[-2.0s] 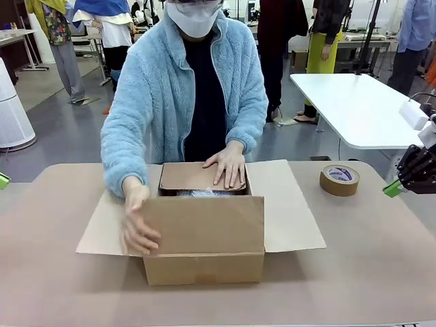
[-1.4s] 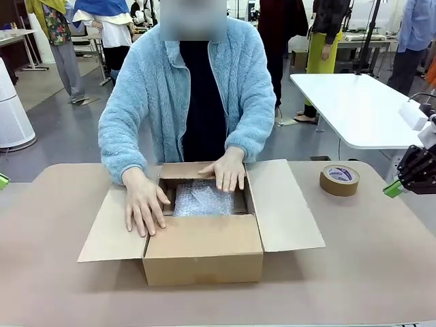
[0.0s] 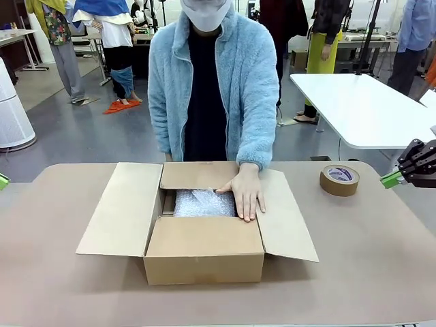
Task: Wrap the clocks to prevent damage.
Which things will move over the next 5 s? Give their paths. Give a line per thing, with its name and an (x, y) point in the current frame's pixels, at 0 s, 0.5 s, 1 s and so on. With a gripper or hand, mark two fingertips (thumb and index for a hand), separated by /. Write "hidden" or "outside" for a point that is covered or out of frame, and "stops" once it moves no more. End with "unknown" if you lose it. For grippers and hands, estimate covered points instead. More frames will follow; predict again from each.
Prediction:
robot's left gripper: (5, 187)/(7, 186) (5, 187)/(6, 186) (5, 187)/(6, 186) (5, 187)/(6, 186) (38, 207)/(39, 206) (85, 226)/(86, 225) (94, 224)/(95, 223) (94, 225)/(95, 223) (109, 231)/(109, 230) (119, 225)/(119, 224) (135, 211)/(135, 210)

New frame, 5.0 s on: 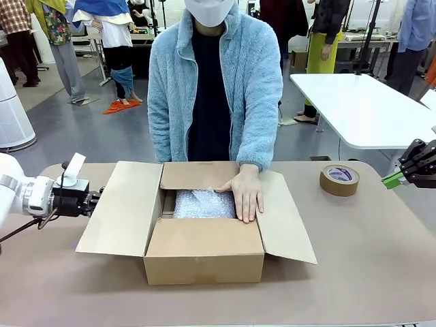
hand on the right: (215, 191)/(241, 219) (215, 191)/(241, 219) (216, 192)/(241, 219) (216, 192)/(240, 220) (228, 184)/(245, 206) (248, 170)/(255, 181) outside outside outside outside outside
robot's left gripper: (135, 211)/(135, 210) (144, 198)/(144, 197) (155, 190)/(156, 189) (174, 195)/(174, 194) stops
robot's right gripper: (385, 185)/(386, 185) (385, 185)/(386, 185) (385, 185)/(386, 185) (385, 185)/(386, 185) (385, 185)/(386, 185) (385, 185)/(386, 185) (385, 185)/(386, 185) (385, 186)/(385, 186) (354, 212)/(354, 213) (316, 207)/(316, 207) (312, 204)/(313, 205)

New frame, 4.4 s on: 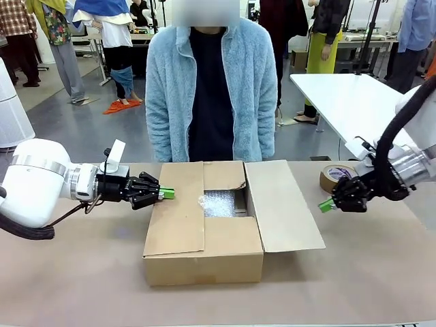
roll of brown tape: (339, 181) (339, 181) (339, 181) (339, 181) (339, 181) hidden (340, 154) hidden (262, 133) (235, 126) (213, 124)
hand on the left: outside outside outside outside (181, 172)/(177, 180) (185, 169)/(182, 177) (193, 165)/(190, 173) (198, 160)/(195, 168) (213, 143)/(207, 148) (208, 128)/(204, 134) (201, 117)/(199, 124)
hand on the right: outside outside outside (316, 157)/(328, 151) (344, 168)/(354, 169) (341, 163)/(354, 166) (328, 141)/(337, 153) (305, 134)/(310, 145) (274, 110)/(268, 123) (244, 109)/(240, 120) (217, 109)/(216, 119)
robot's right gripper: (322, 209)/(322, 210) (313, 205)/(313, 205) (311, 205)/(311, 206) (303, 211)/(303, 212) (292, 206)/(292, 206) (276, 197)/(277, 198) (253, 192)/(253, 192) (243, 195)/(243, 195) (236, 195)/(236, 195) stops

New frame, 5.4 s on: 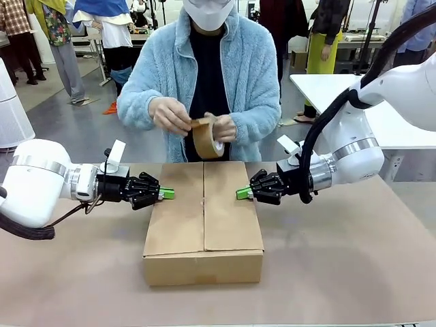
roll of brown tape: (208, 138) (203, 159) (200, 170) (200, 168) (200, 170) (200, 171) (201, 167) (202, 155) stops
hand on the left: (194, 122)/(191, 128) (193, 166)/(190, 174) (200, 238)/(199, 244) (202, 258)/(201, 266) (202, 263)/(202, 272) (218, 257)/(209, 266) (227, 248)/(210, 272) stops
hand on the right: (206, 114)/(212, 127) (200, 138)/(213, 151) (198, 155)/(212, 166) (196, 154)/(211, 168) (197, 155)/(211, 169) (197, 156)/(211, 169) (195, 150)/(209, 161) (200, 138)/(210, 150) (197, 131)/(209, 142) (199, 132)/(210, 144) (199, 139)/(209, 146)

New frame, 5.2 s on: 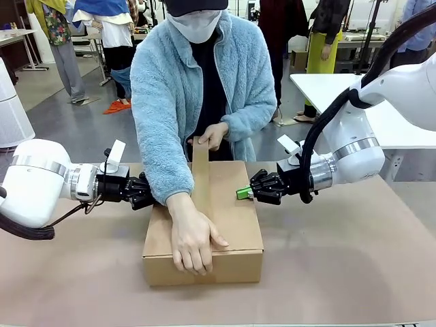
roll of brown tape: (200, 153) (202, 161) (202, 162) (203, 162) (203, 163) (243, 156) (282, 150) (344, 178) stops
hand on the left: (228, 245)/(211, 272) (228, 243)/(211, 276) (229, 205)/(219, 229) (223, 185)/(216, 201) (215, 171)/(211, 177) (215, 171)/(211, 177) (216, 172)/(210, 177) (211, 168)/(202, 175) (190, 149)/(184, 157) (175, 162)/(173, 170) (170, 168)/(169, 177)
hand on the right: (200, 142)/(209, 148) (202, 152)/(211, 156) (201, 153)/(211, 158) (201, 153)/(211, 158) (202, 153)/(211, 159) (237, 147)/(247, 154) (273, 141)/(283, 150) (316, 161)/(327, 166) (273, 150)/(278, 157) (265, 161)/(268, 169) (261, 167)/(264, 175)

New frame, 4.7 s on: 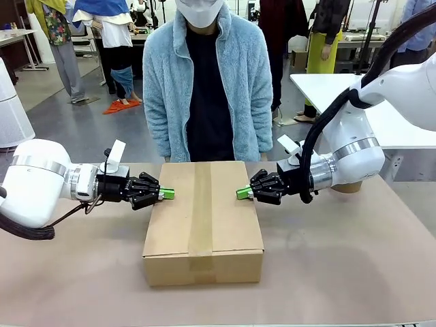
cardboard box: (203, 223) (203, 223) (203, 223) (203, 223) (203, 223) (203, 223) (203, 223) (202, 206) (207, 175) (240, 145) (282, 118)
hand on the left: (170, 168)/(168, 176) (170, 169)/(169, 177) (171, 170)/(169, 178) (173, 169)/(171, 177) (179, 158)/(176, 165) (166, 158)/(161, 169) (157, 167)/(153, 183) (163, 152)/(156, 172) (172, 127)/(161, 145) (195, 111)/(193, 125) (234, 98)/(245, 110)
hand on the right: (262, 166)/(264, 174) (261, 168)/(263, 176) (261, 169)/(263, 177) (260, 166)/(263, 174) (255, 150)/(259, 158) (257, 158)/(260, 175) (251, 165)/(255, 188) (243, 149)/(250, 170) (241, 126)/(250, 144) (250, 107)/(260, 119) (265, 89)/(275, 97)
robot's left gripper: (175, 195)/(175, 194) (175, 195)/(175, 194) (175, 195)/(175, 194) (174, 196)/(175, 194) (153, 180)/(155, 171) (111, 162)/(115, 148) (74, 171)/(82, 150) (68, 176)/(77, 154) stops
robot's right gripper: (237, 194)/(237, 195) (237, 194)/(237, 195) (237, 194)/(237, 195) (237, 194)/(237, 195) (247, 176)/(249, 179) (288, 133)/(291, 146) (312, 135)/(314, 152) (313, 147)/(315, 165) stops

